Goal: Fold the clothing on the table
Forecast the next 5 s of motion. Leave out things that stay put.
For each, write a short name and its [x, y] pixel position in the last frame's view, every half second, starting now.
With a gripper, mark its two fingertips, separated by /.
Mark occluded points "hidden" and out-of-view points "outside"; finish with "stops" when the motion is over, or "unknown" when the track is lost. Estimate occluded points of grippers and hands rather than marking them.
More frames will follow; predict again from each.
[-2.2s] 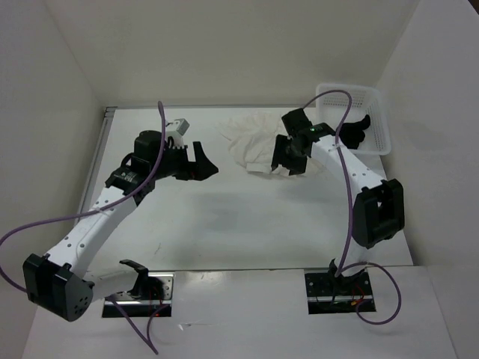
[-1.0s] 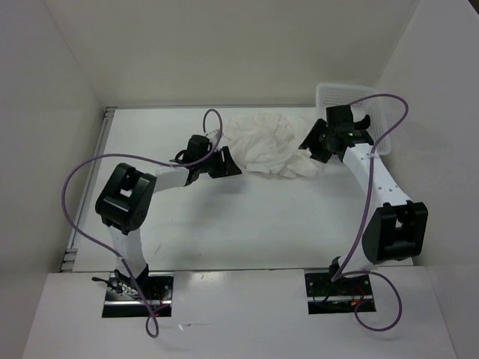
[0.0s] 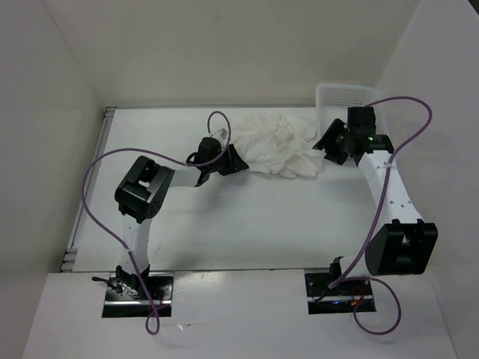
white skirt: [271, 145] [271, 145] [271, 145] [270, 146] [265, 150] [261, 160] [258, 170] [250, 181] [247, 181] [245, 180] [244, 179]
robot's left gripper: [241, 168]/[249, 166] [244, 167]/[250, 165] [246, 169]/[251, 167] [252, 167]/[252, 167] [259, 114]/[259, 114] [259, 102]/[259, 102] [247, 156]/[247, 156] [244, 148]/[244, 148] [242, 146]/[242, 146] [236, 144]/[236, 144] [235, 144]/[235, 144]
robot's right gripper: [315, 147]/[325, 156] [316, 148]/[326, 156] [319, 150]/[330, 158] [317, 158]/[328, 166] [299, 170]/[309, 177] [295, 162]/[304, 169] [298, 151]/[308, 159] [289, 163]/[299, 169] [278, 171]/[287, 176] [281, 175]/[292, 180] [279, 184]/[290, 188]

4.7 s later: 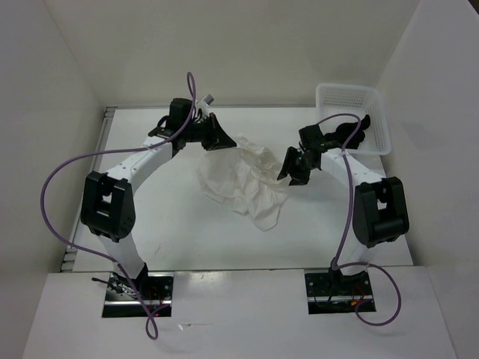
robot's left gripper: [236, 144]/[236, 144] [230, 142]/[230, 142] [219, 149]/[219, 149] [217, 147]/[217, 147] [216, 147]/[216, 147] [216, 152]/[216, 152] [216, 153]/[216, 153] [215, 152]/[215, 152] [215, 152]/[215, 152] [215, 153]/[215, 153] [204, 148]/[204, 148]
robot's right gripper: [278, 179]/[289, 184] [281, 182]/[292, 187] [284, 174]/[294, 179] [280, 167]/[290, 173] [281, 168]/[288, 176] [283, 171]/[287, 181] [291, 150]/[295, 161] [286, 160]/[290, 171] [276, 170]/[280, 181] [269, 178]/[269, 179] [280, 143]/[280, 143]

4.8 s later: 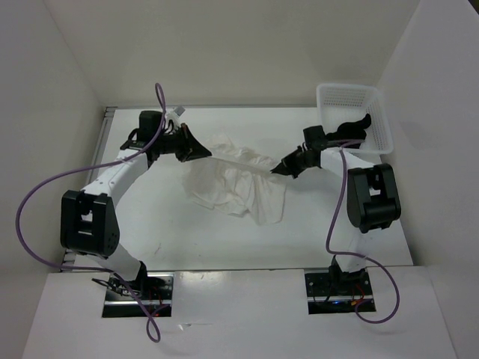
white skirt: [236, 178] [244, 163] [248, 151] [247, 100] [241, 108] [241, 165] [244, 181] [242, 197] [244, 129] [244, 116] [241, 115]
robot's left gripper: [211, 153]/[211, 153] [206, 163]/[206, 163] [214, 162]/[214, 162] [206, 85]/[206, 85] [206, 145]/[206, 145] [204, 183]/[204, 183] [200, 175]/[200, 175] [202, 191]/[202, 191] [210, 115]/[210, 115] [201, 103]/[201, 103] [196, 131]/[196, 131]
robot's right gripper: [272, 171]/[272, 171] [293, 140]/[293, 140] [288, 156]/[288, 156] [293, 70]/[293, 70] [286, 131]/[286, 131] [285, 181]/[285, 181] [289, 172]/[289, 172] [284, 181]/[284, 181] [295, 105]/[295, 105] [291, 95]/[291, 95] [281, 134]/[281, 134]

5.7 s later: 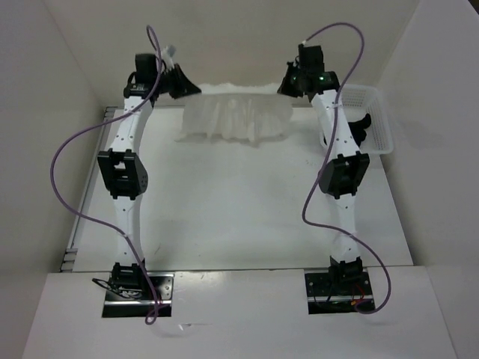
white skirt: [237, 114] [242, 133] [241, 145] [247, 184] [240, 224] [240, 181] [240, 146] [238, 146] [237, 153] [241, 146] [240, 128]
robot's left gripper: [200, 91]/[200, 91] [205, 110]/[205, 110] [204, 154]/[204, 154] [199, 163]/[199, 163] [199, 206]/[199, 206] [210, 192]/[210, 192] [201, 101]/[201, 101] [201, 135]/[201, 135] [202, 157]/[202, 157] [211, 156]/[211, 156] [212, 114]/[212, 114]
robot's right gripper: [280, 92]/[280, 92] [286, 119]/[286, 119] [281, 155]/[281, 155] [289, 166]/[289, 166] [285, 206]/[285, 206] [281, 190]/[281, 190] [291, 95]/[291, 95] [287, 137]/[287, 137] [266, 165]/[266, 165] [278, 169]/[278, 169] [284, 110]/[284, 110]

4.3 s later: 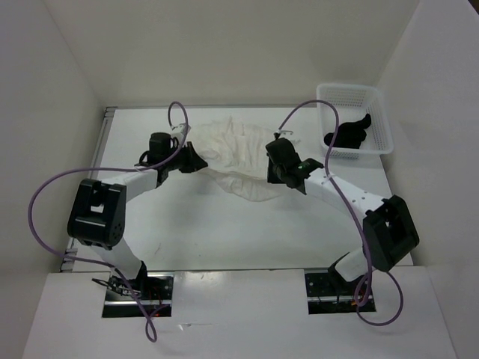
white skirt: [239, 156] [242, 134] [237, 121] [236, 142] [243, 166] [244, 183] [248, 195] [251, 201] stops
robot's left gripper: [207, 163]/[207, 163] [214, 132]/[214, 132] [209, 116]/[209, 116] [211, 169]/[211, 169] [213, 194]/[213, 194] [208, 210]/[208, 210] [202, 225]/[203, 225] [201, 211]/[209, 208] [201, 226]/[211, 224] [205, 232]/[209, 231] [204, 238]/[209, 235]
robot's right gripper: [273, 175]/[273, 175] [284, 135]/[284, 135] [283, 113]/[283, 113] [278, 159]/[278, 159] [279, 212]/[279, 212] [273, 227]/[273, 227] [278, 242]/[278, 242] [282, 241]/[282, 241] [281, 241]/[281, 241] [279, 236]/[279, 236] [279, 237]/[279, 237]

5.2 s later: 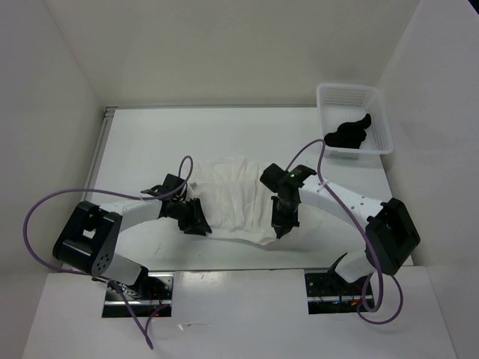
white skirt: [251, 201] [251, 200] [247, 207] [247, 201] [250, 193] [249, 185] [251, 179] [251, 178] [251, 178] [249, 175] [240, 173]
robot's left gripper: [206, 233]/[211, 231] [211, 228]/[211, 228] [204, 233]/[204, 233] [206, 200]/[206, 200] [205, 181]/[205, 181] [211, 169]/[211, 169] [215, 148]/[217, 144] [208, 115]/[209, 113] [229, 151]/[229, 151] [225, 157]/[225, 157] [223, 158]/[223, 158]
robot's right gripper: [278, 237]/[278, 237] [278, 237]/[278, 237] [283, 247]/[283, 247] [282, 218]/[282, 218] [289, 184]/[289, 184] [284, 175]/[284, 175] [284, 163]/[285, 163] [279, 122]/[281, 122] [263, 159]/[263, 159] [263, 158]/[263, 158] [268, 149]/[268, 149]

